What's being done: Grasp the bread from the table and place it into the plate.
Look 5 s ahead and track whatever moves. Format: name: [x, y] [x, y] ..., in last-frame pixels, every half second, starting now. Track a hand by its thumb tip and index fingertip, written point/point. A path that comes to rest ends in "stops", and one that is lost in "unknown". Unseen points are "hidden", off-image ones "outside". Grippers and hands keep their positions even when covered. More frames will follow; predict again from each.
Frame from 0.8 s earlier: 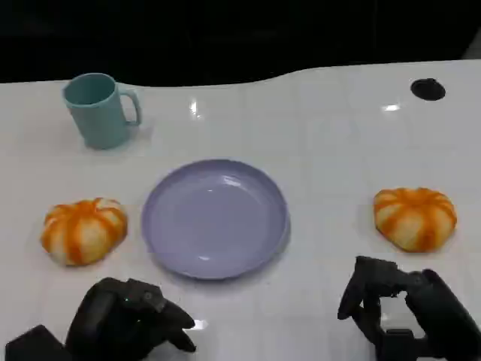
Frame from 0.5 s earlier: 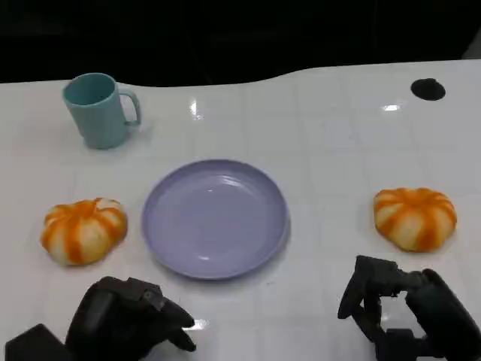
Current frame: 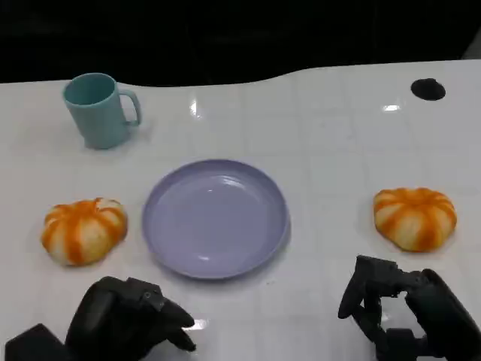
orange striped bread roll: [415, 219] [415, 219] [415, 219] [415, 219] [415, 219] [415, 216] [412, 214] [398, 201] [357, 196] [294, 191] [241, 196]
right robot hand: [352, 308]/[341, 316] [358, 283]/[342, 283] [369, 271]/[343, 224] [394, 266]/[365, 197] [407, 260]/[380, 184] [408, 250]/[385, 189] [403, 242]/[385, 202] [388, 229]/[375, 196] [349, 231]/[336, 200] [291, 228]/[276, 200] [245, 225]/[225, 195]

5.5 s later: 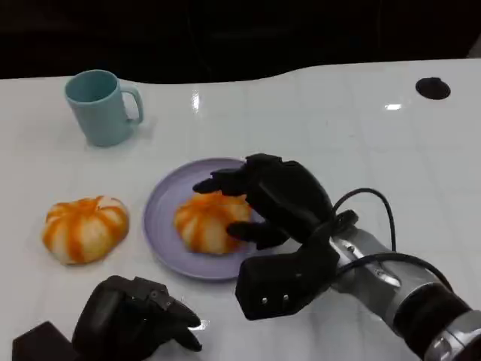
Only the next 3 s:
right robot hand: [227, 229]/[194, 188] [246, 238]/[216, 180] [289, 252]/[268, 191] [324, 273]/[308, 247] [350, 289]/[337, 285] [358, 295]/[347, 293] [360, 297]/[348, 296]

